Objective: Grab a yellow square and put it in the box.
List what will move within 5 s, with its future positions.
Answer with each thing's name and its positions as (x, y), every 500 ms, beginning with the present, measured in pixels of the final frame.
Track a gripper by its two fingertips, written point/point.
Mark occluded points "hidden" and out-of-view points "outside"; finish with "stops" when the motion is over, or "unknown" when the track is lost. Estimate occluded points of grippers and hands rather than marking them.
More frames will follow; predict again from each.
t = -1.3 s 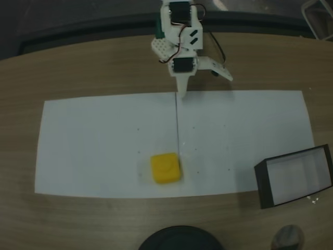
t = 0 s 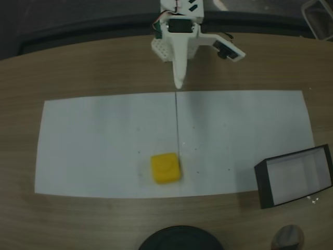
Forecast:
yellow square block: (166, 168) (166, 168) (166, 168) (166, 168) (186, 167) (221, 167) (255, 168) (290, 168) (293, 177) (283, 186) (283, 186)
white robot gripper: (178, 89)/(178, 86) (169, 137)/(170, 127) (159, 178)/(163, 151) (157, 185)/(163, 153) (182, 182)/(183, 156) (221, 181)/(216, 157) (261, 180)/(248, 159) (300, 180)/(280, 161) (300, 163)/(287, 152) (285, 146)/(281, 141) outside

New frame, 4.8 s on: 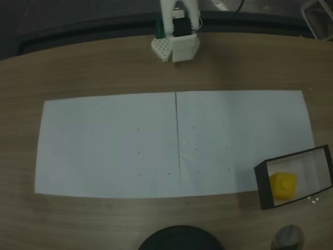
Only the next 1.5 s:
white robot gripper: outside outside (188, 87)/(188, 85) (186, 108)/(186, 105)

